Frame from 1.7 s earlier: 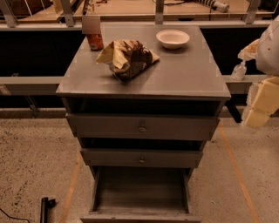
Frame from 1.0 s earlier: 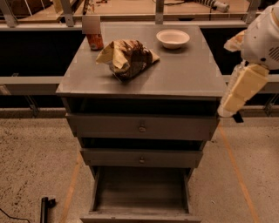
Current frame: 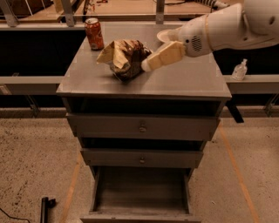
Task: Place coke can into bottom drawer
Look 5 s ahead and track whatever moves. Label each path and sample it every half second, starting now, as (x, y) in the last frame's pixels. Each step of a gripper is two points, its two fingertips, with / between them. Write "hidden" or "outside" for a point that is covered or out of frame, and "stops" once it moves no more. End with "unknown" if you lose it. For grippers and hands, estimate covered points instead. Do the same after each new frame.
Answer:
brown chip bag: (126, 59) (126, 59) (126, 59) (126, 59) (124, 54) (119, 48) (117, 46) (116, 45) (116, 45) (116, 45) (114, 47)
robot gripper: (144, 67)/(144, 64) (139, 61)/(139, 58) (137, 57)/(137, 54) (134, 52)/(134, 50) (127, 47)/(128, 44) (120, 39)/(121, 37) (121, 30)/(121, 28) (122, 22)/(123, 20) (113, 18)/(114, 16) (100, 20)/(101, 18) (92, 29)/(93, 27)

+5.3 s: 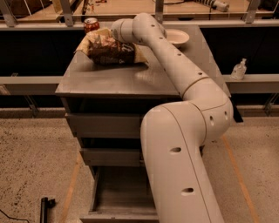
red coke can: (94, 34) (94, 34) (94, 34) (94, 34) (93, 34) (92, 33) (95, 32) (117, 26) (128, 24) (132, 23) (139, 19)
brown chip bag: (111, 50) (110, 53) (106, 54) (101, 54) stops
robot gripper: (88, 35)/(89, 34) (84, 40)/(86, 37) (78, 39)/(87, 34) (70, 35)/(91, 27) (71, 32)/(94, 25) (77, 29)/(96, 24) (83, 28)/(98, 24) (105, 21)/(120, 19) (114, 19)/(129, 17) (118, 18)/(132, 15) (124, 12)/(137, 11)

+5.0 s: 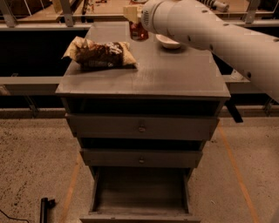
red coke can: (139, 19) (152, 19) (154, 25) (150, 34) (146, 40) (138, 48) (121, 63) (118, 85) (119, 103) (117, 110) (119, 128)
robot gripper: (124, 12)/(137, 11) (138, 10)/(148, 9) (140, 16)/(149, 14) (137, 25)/(144, 23) (133, 33)/(139, 29) (124, 40)/(132, 35) (106, 56)/(115, 47) (102, 82)/(112, 70) (102, 101)/(112, 88) (102, 110)/(111, 94) (106, 132)/(113, 113)

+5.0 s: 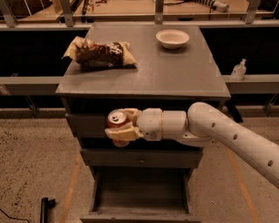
red coke can: (119, 128) (124, 144) (129, 162) (128, 166) (124, 179) (122, 186) (122, 189) (122, 192) stops
robot gripper: (106, 132)/(113, 113) (112, 150)/(118, 129) (119, 172)/(125, 151) (117, 176)/(123, 155) (114, 187)/(119, 167) (113, 195)/(117, 176) (113, 198)/(117, 179) (113, 200)/(117, 182) stops

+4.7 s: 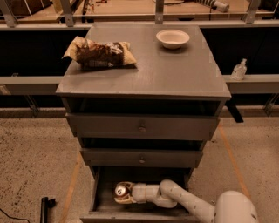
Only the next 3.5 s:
robot gripper: (115, 199)/(118, 184) (113, 200)/(117, 183) (116, 202)/(122, 177) (122, 200)/(129, 173) (130, 189)/(133, 179) (129, 189)/(130, 187) (136, 188)/(138, 185) (144, 186)/(145, 183)

